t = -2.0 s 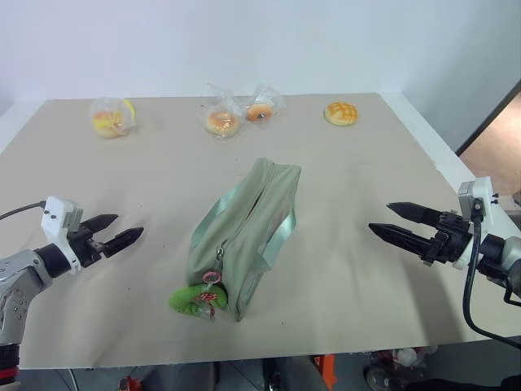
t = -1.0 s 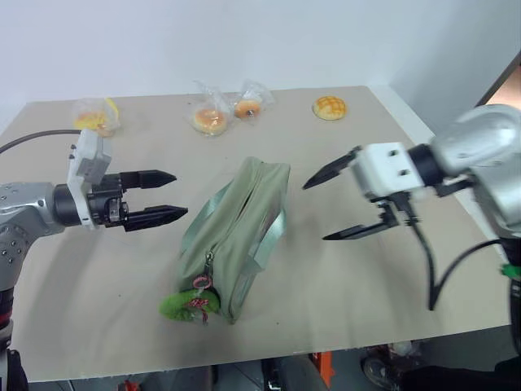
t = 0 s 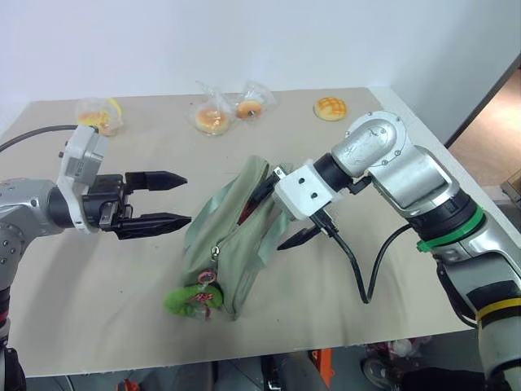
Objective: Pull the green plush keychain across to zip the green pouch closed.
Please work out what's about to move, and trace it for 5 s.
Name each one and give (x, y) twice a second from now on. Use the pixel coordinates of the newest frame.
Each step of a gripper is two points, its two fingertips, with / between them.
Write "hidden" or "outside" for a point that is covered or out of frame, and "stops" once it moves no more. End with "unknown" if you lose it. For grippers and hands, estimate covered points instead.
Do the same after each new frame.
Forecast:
green zippered pouch: (236, 233) (236, 231) (245, 204) (256, 204) (259, 178) (230, 179) (220, 189) (213, 197) (206, 204) (202, 205) (198, 205)
green plush keychain: (194, 299) (194, 295) (187, 245) (198, 227) (182, 168) (145, 157) (139, 170) (137, 181) (133, 191) (129, 192) (125, 194)
left gripper: (187, 181)/(192, 219) (184, 191)/(190, 228) (181, 195)/(186, 227) (182, 199)/(190, 232) (149, 202)/(157, 239) (146, 158)/(156, 200) (139, 151)/(151, 189) (133, 157)/(145, 189) (125, 162)/(137, 187) (109, 177)/(121, 198) (93, 191)/(106, 208)
right gripper: (243, 213)/(277, 249) (259, 213)/(269, 226) (260, 186)/(264, 192) (274, 188)/(278, 195) (268, 167)/(270, 173) (239, 176)/(242, 182) (229, 176)/(233, 188) (223, 166)/(229, 189) (233, 162)/(243, 194) (259, 172)/(259, 199) (286, 182)/(276, 204)

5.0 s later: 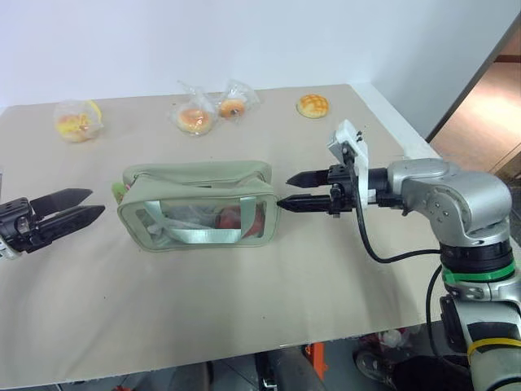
green plush keychain: (125, 194) (125, 193) (125, 192) (127, 192) (128, 194) (128, 194) (128, 193) (126, 192) (135, 139) (195, 157) (184, 158)
left gripper: (93, 191)/(106, 208) (93, 193)/(110, 204) (94, 194)/(115, 198) (97, 196)/(114, 199) (93, 201)/(108, 205) (104, 201)/(115, 205) (117, 198)/(123, 202) (126, 194)/(129, 198) (137, 128)/(143, 133) (208, 140)/(212, 150) (198, 129)/(204, 151)
right gripper: (286, 182)/(276, 204) (278, 190)/(270, 206) (272, 193)/(267, 201) (272, 196)/(267, 201) stops

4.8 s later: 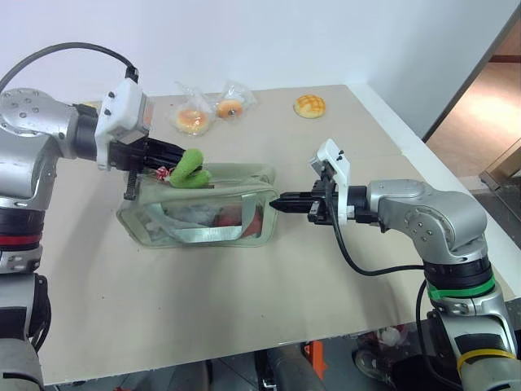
green plush keychain: (187, 170) (179, 140) (182, 157) (184, 168) (182, 168) (180, 168) (179, 169) (180, 168) (179, 165) stops
left gripper: (198, 156)/(202, 167) (199, 89)/(207, 127) (172, 90)/(181, 134) (142, 96)/(152, 140) (103, 137)/(116, 165) (92, 172)/(105, 192) (111, 196)/(123, 215) (124, 204)/(132, 213) (128, 201)/(133, 204) (130, 198)/(134, 201) (129, 196)/(134, 200)
right gripper: (274, 199)/(269, 204) (273, 200)/(268, 204) (271, 200)/(266, 204) (270, 200)/(265, 205) (268, 200)/(264, 205) (267, 200)/(262, 205) (266, 200)/(261, 205) (266, 200)/(261, 204) (266, 199)/(261, 203) (271, 197)/(261, 214) (300, 136)/(287, 170)

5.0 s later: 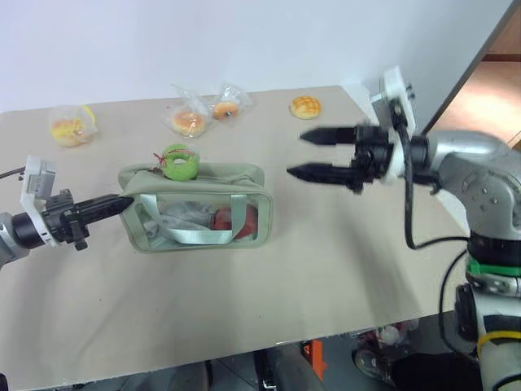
green zippered pouch: (195, 208) (199, 206) (198, 207) (197, 207) (197, 208) (197, 208) (198, 205) (205, 203) (212, 200) stops
green plush keychain: (179, 162) (183, 161) (183, 161) (182, 161) (181, 161) (179, 160) (188, 147) (196, 122) (205, 113) (211, 112) (224, 116)
left gripper: (129, 196)/(134, 200) (133, 195)/(138, 198) (132, 195)/(137, 198) (132, 195)/(136, 198) (131, 195)/(136, 199) (130, 195)/(135, 199) (133, 191)/(138, 195) (142, 185)/(146, 189) (148, 181)/(153, 185) stops
right gripper: (300, 136)/(287, 170) (243, 101)/(235, 154) (207, 112)/(212, 166) (183, 122)/(197, 175) (177, 129)/(192, 177) (175, 146)/(184, 169) (192, 137)/(196, 146) (202, 106)/(206, 114) (214, 94)/(218, 102) (222, 90)/(227, 100) (237, 97)/(242, 106)

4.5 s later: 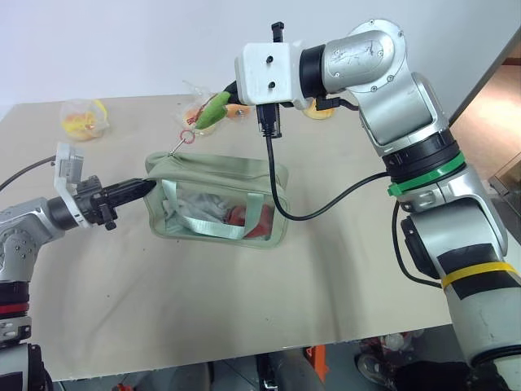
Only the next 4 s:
green zippered pouch: (217, 200) (215, 200) (214, 200) (212, 196) (211, 198) (210, 200) (207, 200) (204, 200) (203, 200)
green plush keychain: (211, 112) (224, 116) (238, 120) (269, 112) (287, 159) (305, 206) (297, 214) (290, 223) (287, 231)
left gripper: (152, 180)/(157, 183) (150, 182)/(155, 186) (148, 185)/(153, 188) (145, 186)/(150, 189) (144, 188)/(149, 191) (144, 190)/(149, 193) (135, 195)/(143, 201) (123, 201)/(135, 211) (99, 208)/(116, 219)
right gripper: (222, 90)/(227, 100) (237, 97)/(242, 106) (252, 103)/(256, 112) (284, 95)/(288, 104) (298, 151)/(300, 159) (311, 207)/(312, 214) (321, 205)/(319, 221) (338, 198)/(331, 224) (355, 191)/(344, 222)

